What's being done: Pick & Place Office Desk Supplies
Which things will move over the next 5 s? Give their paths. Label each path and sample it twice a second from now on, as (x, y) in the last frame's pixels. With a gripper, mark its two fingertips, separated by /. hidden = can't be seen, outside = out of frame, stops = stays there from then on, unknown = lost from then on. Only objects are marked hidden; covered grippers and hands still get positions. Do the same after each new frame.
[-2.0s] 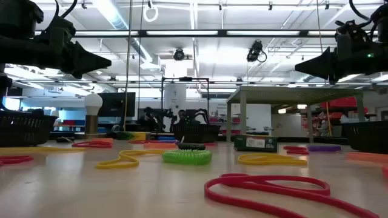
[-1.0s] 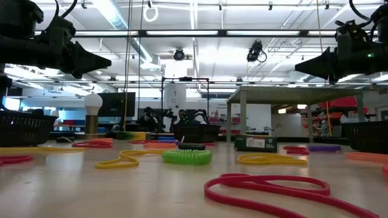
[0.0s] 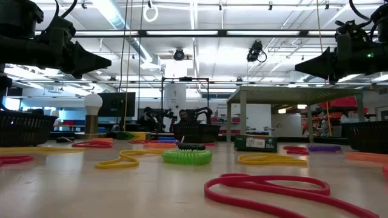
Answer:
black plastic basket: (380, 137) (380, 137) (380, 137) (380, 137) (380, 137) (380, 137) (380, 137) (380, 137) (380, 122) (346, 87) (257, 29)
robot's right gripper: (295, 69)/(295, 69) (295, 69)/(295, 70) (300, 34)/(300, 36) (297, 46)/(296, 46) (317, 61)/(317, 61) outside outside outside outside (324, 54)/(324, 55) outside

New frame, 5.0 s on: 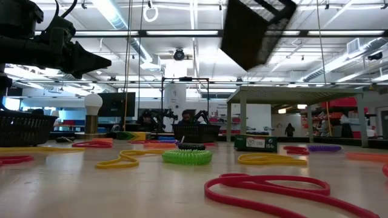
black plastic basket: (257, 29) (250, 44) (254, 59) (260, 74) (261, 79) (261, 79) (261, 79) (256, 80) (263, 81) (282, 80) (294, 84)
robot's right gripper: outside (238, 17)/(238, 17) (251, 59)/(251, 59) (256, 66)/(255, 65) (257, 59)/(260, 59) (235, 55)/(244, 59) (238, 63)/(249, 66) (238, 78)/(245, 79) (254, 74)/(255, 74) (285, 73)/(285, 73) (306, 83)/(305, 83)

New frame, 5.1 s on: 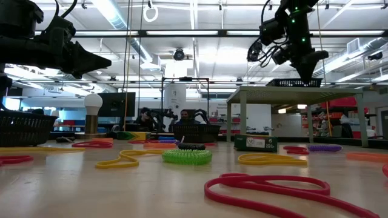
robot's left gripper: (111, 64)/(110, 64) (111, 64)/(110, 64) (111, 64)/(110, 64) (111, 64)/(110, 64) (111, 64)/(110, 64) (111, 64)/(110, 64) (111, 64)/(110, 64) (111, 64)/(110, 64) (111, 64)/(110, 64) (111, 64)/(110, 64) (111, 49)/(111, 49)
robot's right gripper: (307, 84)/(306, 84) (308, 72)/(308, 71) (269, 63)/(278, 65) (264, 82)/(273, 82) (269, 84)/(271, 84) (275, 85)/(276, 85) (276, 85)/(277, 85) (274, 86)/(279, 85) (269, 63)/(277, 64) (249, 42)/(250, 43) (243, 43)/(243, 44)

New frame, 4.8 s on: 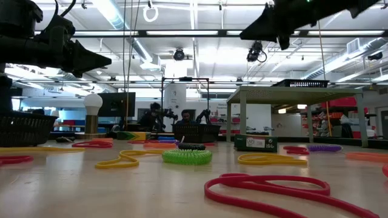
black plastic basket: (196, 133) (196, 133) (196, 133) (196, 133) (196, 133) (196, 133) (196, 133) (196, 133) (186, 132) (168, 130) (150, 128)
robot's left gripper: (111, 62)/(111, 61) (110, 43)/(109, 42) (118, 39)/(117, 38) (144, 64)/(144, 63) (158, 83)/(162, 80) (156, 97)/(161, 94) (160, 104)/(167, 101) (172, 122)/(179, 120) (173, 124)/(174, 124) (164, 95)/(164, 95) (162, 89)/(162, 89)
robot's right gripper: (240, 36)/(241, 37) (244, 47)/(244, 47) (244, 49)/(244, 49) (243, 54)/(243, 54) (242, 51)/(242, 51) (241, 50)/(242, 51) (241, 50)/(241, 50) (241, 50)/(241, 51) (242, 48)/(242, 48) (243, 44)/(243, 45) (243, 45)/(244, 45)

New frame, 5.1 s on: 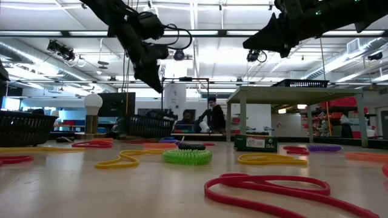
black plastic basket: (147, 127) (146, 131) (153, 124) (168, 100) (174, 102) (179, 105) (182, 102) (185, 101) (187, 98) (187, 97) (183, 81)
robot's left gripper: (159, 92)/(160, 92) (148, 121)/(150, 122) (148, 122)/(148, 122) (157, 93)/(156, 93) (170, 91)/(169, 91) (177, 101)/(177, 102) (178, 103)/(178, 103) (182, 101)/(181, 102) (180, 99)/(179, 102) (169, 79)/(162, 89) (151, 42)/(147, 42)
robot's right gripper: (243, 45)/(244, 45) (243, 45)/(244, 45) (244, 46)/(244, 46) (244, 46)/(244, 46) (247, 35)/(247, 38) (235, 65)/(242, 74) (219, 80)/(227, 89) (217, 83)/(223, 90) (220, 87)/(220, 87) (220, 86)/(220, 87) (217, 68)/(218, 68)

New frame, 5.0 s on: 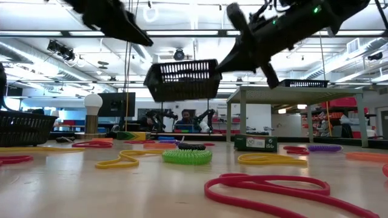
black plastic basket: (183, 81) (231, 38) (301, 50) (318, 54) (300, 50) (280, 63) (259, 74) (259, 76) (274, 70) (288, 64) (307, 62)
robot's left gripper: (151, 42)/(147, 42) (135, 19)/(131, 15) (140, 20)/(135, 15) (145, 25)/(142, 22) (146, 27)/(144, 24) (146, 25)/(143, 22) (147, 26)/(144, 23) (147, 26)/(144, 23) (149, 33)/(147, 30) (150, 37)/(148, 34) (150, 36)/(148, 33)
robot's right gripper: (217, 68)/(218, 68) (263, 26)/(263, 26) (334, 33)/(334, 34) (345, 37)/(346, 37) (320, 31)/(320, 31) (300, 46)/(300, 47) (281, 61)/(283, 63) (276, 52)/(282, 56) (257, 71)/(261, 72) (265, 68)/(265, 68) (316, 52)/(316, 52)

